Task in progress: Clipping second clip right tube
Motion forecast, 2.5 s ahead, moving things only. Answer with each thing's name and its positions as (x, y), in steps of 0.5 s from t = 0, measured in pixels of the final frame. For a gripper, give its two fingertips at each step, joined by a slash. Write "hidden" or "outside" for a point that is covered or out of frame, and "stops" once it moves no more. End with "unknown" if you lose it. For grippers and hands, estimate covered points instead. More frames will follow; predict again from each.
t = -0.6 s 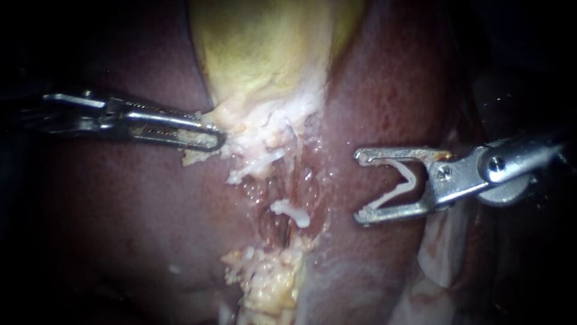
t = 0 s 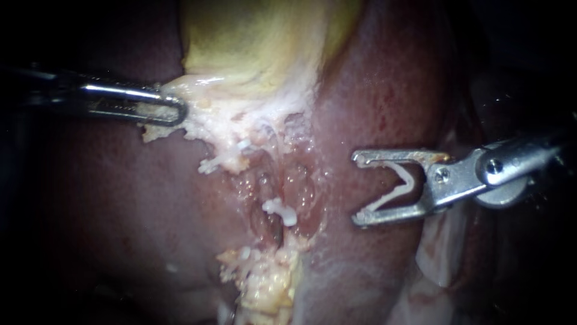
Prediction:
white surgical clip: (390, 187) (355, 199) (323, 195) (296, 194) (288, 208) (288, 218)
right gripper: (353, 158)/(353, 219) (324, 177)/(318, 227) (295, 175)/(286, 220) (269, 176)/(259, 218) (259, 190)/(253, 234) (253, 207)/(249, 242)

